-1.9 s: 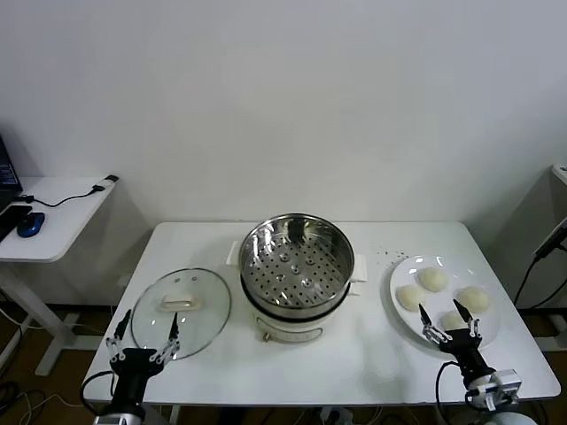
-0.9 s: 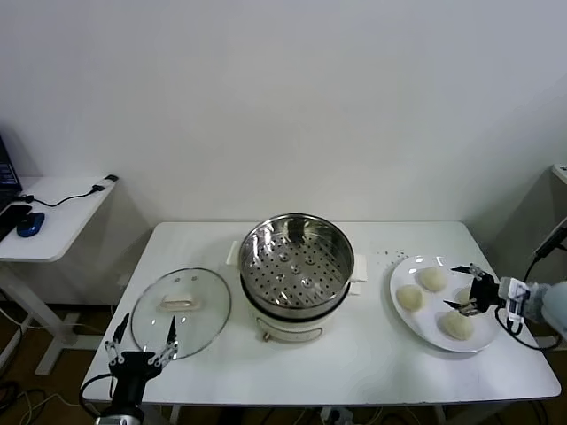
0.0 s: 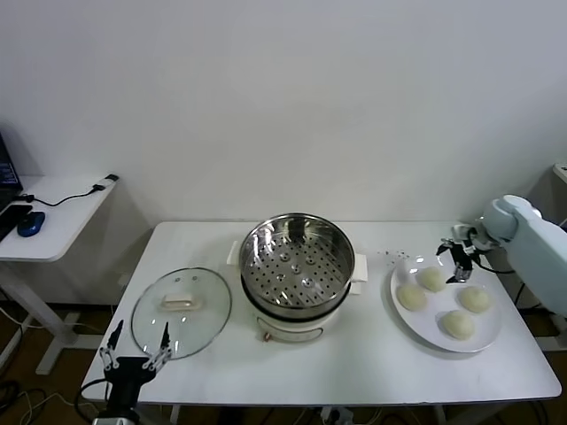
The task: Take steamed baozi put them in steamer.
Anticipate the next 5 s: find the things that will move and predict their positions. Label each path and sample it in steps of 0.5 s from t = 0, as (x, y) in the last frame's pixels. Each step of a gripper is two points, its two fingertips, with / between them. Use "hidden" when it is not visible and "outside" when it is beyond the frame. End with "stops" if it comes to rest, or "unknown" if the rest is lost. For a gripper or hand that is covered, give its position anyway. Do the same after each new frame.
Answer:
white steamed baozi: (432, 279) (432, 279) (432, 279) (432, 278) (419, 251) (368, 213) (313, 217) (295, 240) (295, 245) stops
robot's left gripper: (120, 322)/(164, 324) (120, 326)/(163, 327) (122, 328)/(165, 329) (121, 331)/(164, 332) (120, 334)/(163, 335) (120, 336)/(164, 336) (114, 338)/(159, 339) (114, 339)/(158, 340) (114, 340)/(158, 340) (116, 337)/(160, 337) (118, 334)/(162, 335)
robot's right gripper: (438, 255)/(446, 283) (434, 265)/(443, 291) (434, 268)/(442, 290) (433, 270)/(440, 288) (417, 237)/(427, 254) (343, 191)/(363, 203) (291, 220)/(313, 223) (287, 241)/(309, 242) (281, 236)/(313, 239) (304, 203)/(334, 218) (382, 210)/(395, 240)

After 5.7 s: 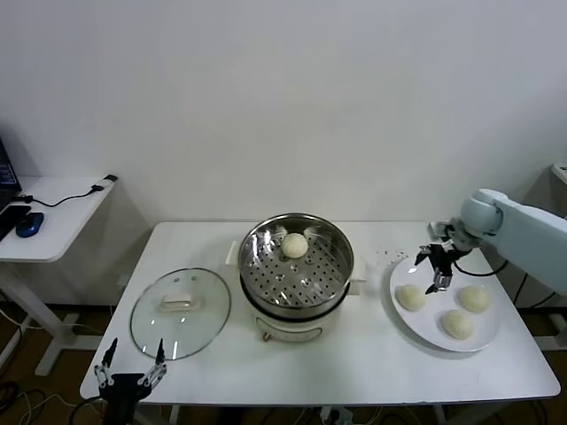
white steamed baozi: (410, 297) (410, 297) (409, 297) (408, 288) (403, 247) (334, 222) (285, 232) (268, 259) (266, 267) stops
robot's left gripper: (115, 340)/(159, 339) (113, 344)/(157, 343) (114, 344)/(158, 342) (114, 345)/(158, 343) (121, 341)/(165, 340) (126, 343)/(169, 343) (121, 344)/(164, 344) (118, 346)/(161, 346) (118, 348)/(161, 347) (119, 348)/(162, 347) (122, 344)/(165, 344)
robot's right gripper: (419, 270)/(428, 298) (412, 280)/(419, 308) (411, 287)/(417, 308) (414, 283)/(419, 301) (397, 228)/(401, 247) (326, 201)/(329, 220) (278, 228)/(281, 247) (268, 255)/(271, 274) (269, 250)/(273, 278) (307, 229)/(315, 258) (396, 241)/(407, 272)

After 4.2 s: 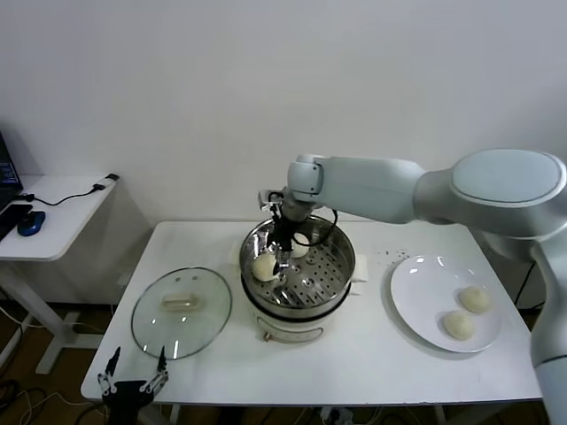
white steamed baozi: (457, 324) (457, 324) (457, 324) (457, 324) (458, 324) (458, 322) (451, 311) (411, 253) (343, 226) (305, 260) (298, 286)
robot's left gripper: (118, 349)/(161, 347) (121, 347)/(164, 346) (121, 347)/(164, 346) (118, 350)/(162, 349) (118, 354)/(161, 353) (119, 355)/(162, 354) (119, 357)/(162, 356) (121, 359)/(164, 358) (124, 356)/(167, 356) (122, 359)/(165, 359) (123, 361)/(165, 360)
robot's right gripper: (275, 242)/(280, 270) (342, 227)/(351, 257) (421, 262)/(434, 294) (458, 297)/(473, 330) (456, 305)/(470, 337) (454, 311)/(466, 336) (451, 307)/(462, 328) (406, 238)/(424, 254) (324, 208)/(347, 217) (289, 261)/(313, 264) (287, 294)/(312, 295)

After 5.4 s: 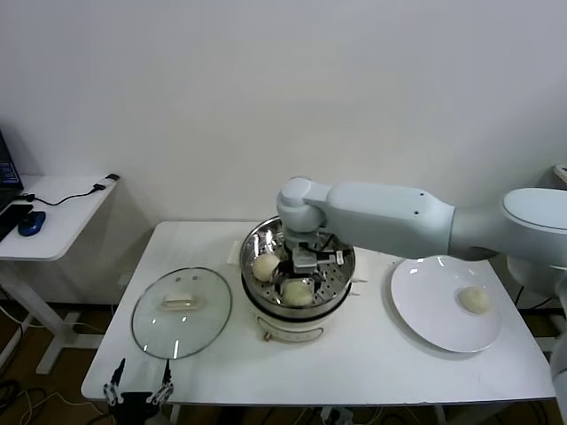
white steamed baozi: (474, 299) (474, 299) (474, 299) (474, 299) (474, 299) (474, 299) (474, 297) (467, 287) (420, 244) (362, 220) (345, 237)
robot's left gripper: (123, 360)/(165, 359) (122, 360)/(165, 360) (122, 354)/(165, 355) (120, 354)/(163, 355) (121, 356)/(164, 357) (121, 359)/(164, 359) (122, 361)/(165, 362) (123, 361)/(166, 362) (129, 361)/(172, 362) (136, 358)/(178, 359) (132, 360)/(174, 361)
robot's right gripper: (281, 291)/(316, 291) (296, 238)/(329, 250) (377, 209)/(394, 237) (450, 255)/(463, 284) (475, 281)/(487, 311) (474, 284)/(483, 313) (474, 288)/(482, 312) (474, 284)/(480, 303) (422, 231)/(426, 248) (359, 209)/(362, 227) (331, 231)/(334, 250)

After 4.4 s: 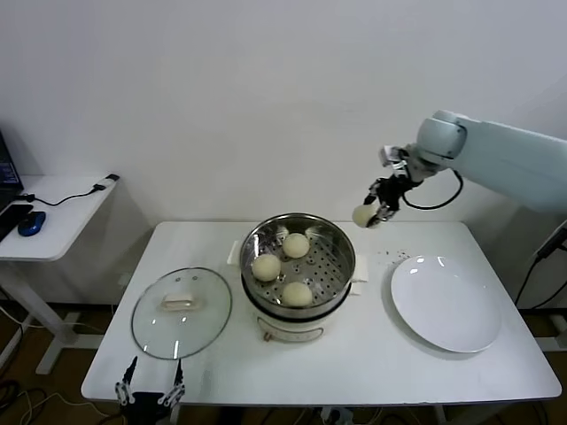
white steamed baozi: (365, 216) (349, 233) (332, 251) (319, 265) stops
robot's left gripper: (135, 358)/(177, 359) (133, 359)/(175, 360) (130, 361)/(172, 362) (129, 362)/(171, 362) (130, 359)/(172, 360) (127, 354)/(169, 355) (118, 347)/(163, 348) (117, 329)/(159, 340) (140, 305)/(160, 327) (169, 296)/(175, 318) (173, 283)/(177, 304)
robot's right gripper: (368, 208)/(371, 226) (335, 227)/(338, 246) (321, 248)/(324, 266) (319, 250)/(324, 277) (325, 238)/(329, 267) (340, 208)/(337, 238) (361, 197)/(342, 222) (395, 212)/(367, 227) (442, 259)/(410, 266) (464, 288)/(430, 292) (465, 295)/(431, 299)

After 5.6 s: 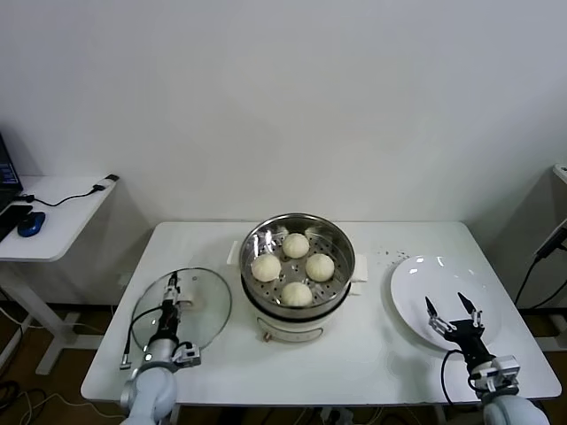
glass lid with white handle: (181, 313) (167, 309) (149, 304) (123, 282) (172, 254) (239, 247) (293, 251) (297, 259) stops
robot's left gripper: (173, 273)/(176, 290) (172, 277)/(174, 283) (151, 274)/(152, 276) (114, 253)/(115, 255) (146, 222)/(147, 224) (217, 210)/(218, 213) (278, 211)/(279, 214) (293, 222)/(293, 224) (291, 225)/(291, 228) (290, 225)/(290, 229) (287, 221)/(287, 240)
robot's right gripper: (461, 293)/(428, 297) (460, 291)/(427, 294) (459, 283)/(426, 286) (457, 276)/(425, 280) (451, 272)/(420, 276) (458, 273)/(426, 276) (463, 273)/(431, 276) (466, 275)/(433, 277) (464, 275)/(432, 277) (464, 276)/(432, 278) (469, 276)/(436, 278)

